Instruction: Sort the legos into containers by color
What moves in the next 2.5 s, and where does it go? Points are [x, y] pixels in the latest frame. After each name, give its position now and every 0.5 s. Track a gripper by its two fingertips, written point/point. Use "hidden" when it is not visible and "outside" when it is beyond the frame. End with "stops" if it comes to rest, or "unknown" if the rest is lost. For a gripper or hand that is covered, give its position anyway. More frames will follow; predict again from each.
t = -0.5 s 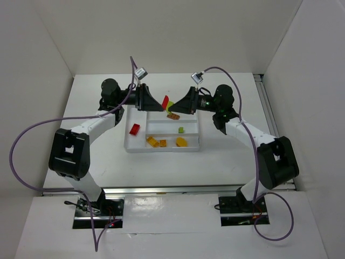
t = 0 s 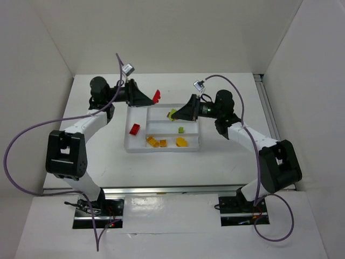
red rounded lego: [156, 97] [151, 94] [137, 102] [134, 119] [135, 116] [137, 117]
larger lime green lego: [172, 114] [180, 115] [172, 130] stops
robot's left gripper: [154, 103]/[153, 102] [148, 102]/[150, 100] [135, 110]/[139, 109] [132, 127]/[137, 125] [132, 124]/[137, 122] [130, 117]/[146, 113]
robot's right gripper: [172, 115]/[173, 116] [178, 116]/[183, 117] [170, 131]/[176, 131] [166, 127]/[176, 126] [173, 121]/[190, 121] [191, 124]/[209, 126]

